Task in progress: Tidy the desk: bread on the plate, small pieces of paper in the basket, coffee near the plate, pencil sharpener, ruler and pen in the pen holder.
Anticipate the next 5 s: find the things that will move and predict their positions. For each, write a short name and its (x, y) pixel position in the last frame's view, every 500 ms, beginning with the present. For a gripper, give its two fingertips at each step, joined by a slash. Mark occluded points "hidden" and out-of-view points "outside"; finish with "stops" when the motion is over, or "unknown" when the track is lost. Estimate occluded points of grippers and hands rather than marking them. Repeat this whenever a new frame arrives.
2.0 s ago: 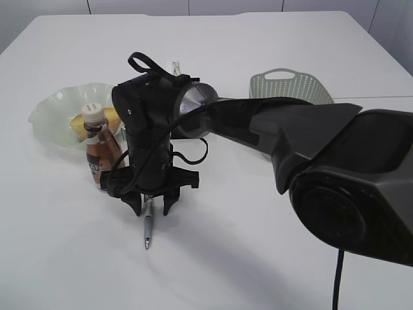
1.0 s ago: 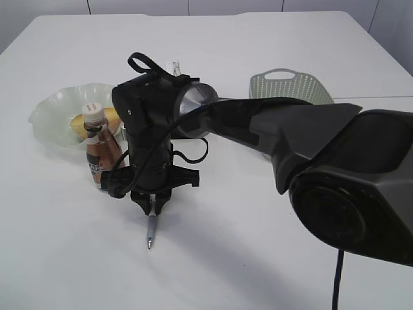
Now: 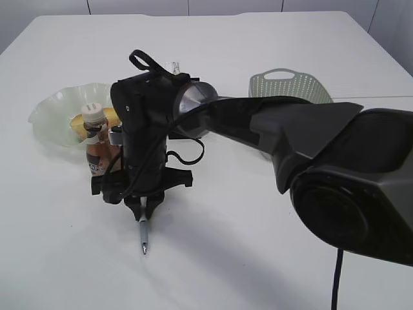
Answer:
grey and white pen: (143, 216) (142, 196) (208, 172) (281, 136) (246, 59) (217, 36) (199, 33) (189, 48) (186, 46) (184, 52) (185, 89)
robot's right gripper: (140, 216)/(145, 215) (137, 194)/(142, 193) (200, 170)/(205, 169) (276, 132)/(280, 131) (241, 62)/(244, 63) (211, 37)/(214, 38) (194, 31)/(196, 32) (185, 53)/(187, 52) (184, 55)/(186, 54) (180, 51)/(182, 50) (176, 63)/(187, 60)

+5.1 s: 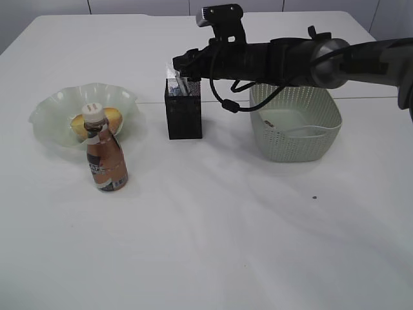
robot's right gripper: (174, 64)/(190, 59) (177, 53)/(196, 54) (222, 60)/(246, 62) (289, 102)/(317, 95) (378, 157)/(412, 146) outside outside stops

